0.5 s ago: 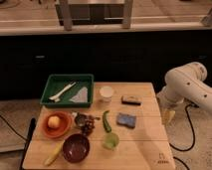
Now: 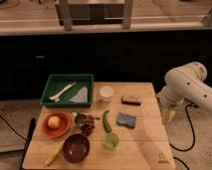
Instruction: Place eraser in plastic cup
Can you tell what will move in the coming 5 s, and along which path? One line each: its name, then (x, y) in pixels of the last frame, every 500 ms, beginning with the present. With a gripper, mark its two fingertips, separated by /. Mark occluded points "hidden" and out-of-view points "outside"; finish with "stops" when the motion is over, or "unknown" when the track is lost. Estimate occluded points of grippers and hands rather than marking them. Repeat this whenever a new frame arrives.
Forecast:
robot's right gripper: (166, 124)/(159, 99) (166, 124)/(159, 99) (165, 124)/(159, 99) (160, 121)/(152, 99) (155, 118)/(146, 96) (153, 117)/(143, 96) (151, 116)/(141, 96) (148, 114)/(138, 95) (145, 112)/(136, 94) (144, 111)/(135, 93) (143, 110)/(134, 93)

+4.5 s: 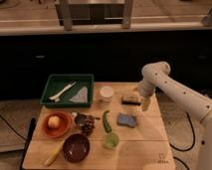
robot's right gripper: (144, 111)/(135, 93) (143, 110)/(134, 93) (142, 110)/(134, 93) (143, 111)/(136, 94) (143, 111)/(137, 94) (143, 111)/(137, 95) (143, 112)/(137, 95) (143, 112)/(138, 96) (143, 112)/(138, 96) (144, 113)/(139, 97) (141, 111)/(135, 95)

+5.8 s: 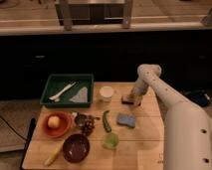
wooden eraser with black felt: (132, 100) (132, 100) (133, 101) (133, 101) (134, 101) (134, 102) (135, 102) (135, 102) stops
robot's right gripper: (135, 106)/(131, 98) (133, 103)/(132, 102) (135, 99)/(135, 98) (137, 97)/(137, 96) (138, 99)/(137, 96) (138, 99)/(137, 97) (138, 100)/(137, 98) (138, 102)/(136, 99) (137, 103)/(136, 100) (138, 106)/(135, 101) (139, 107)/(136, 102)

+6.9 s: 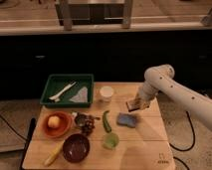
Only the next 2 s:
wooden eraser with black felt: (138, 105) (131, 113) (125, 123) (120, 132) (118, 136)
robot's right gripper: (139, 105)/(138, 104) (134, 112)/(133, 111) (128, 121)/(127, 120) (122, 130)/(121, 129) (119, 135)/(118, 135)

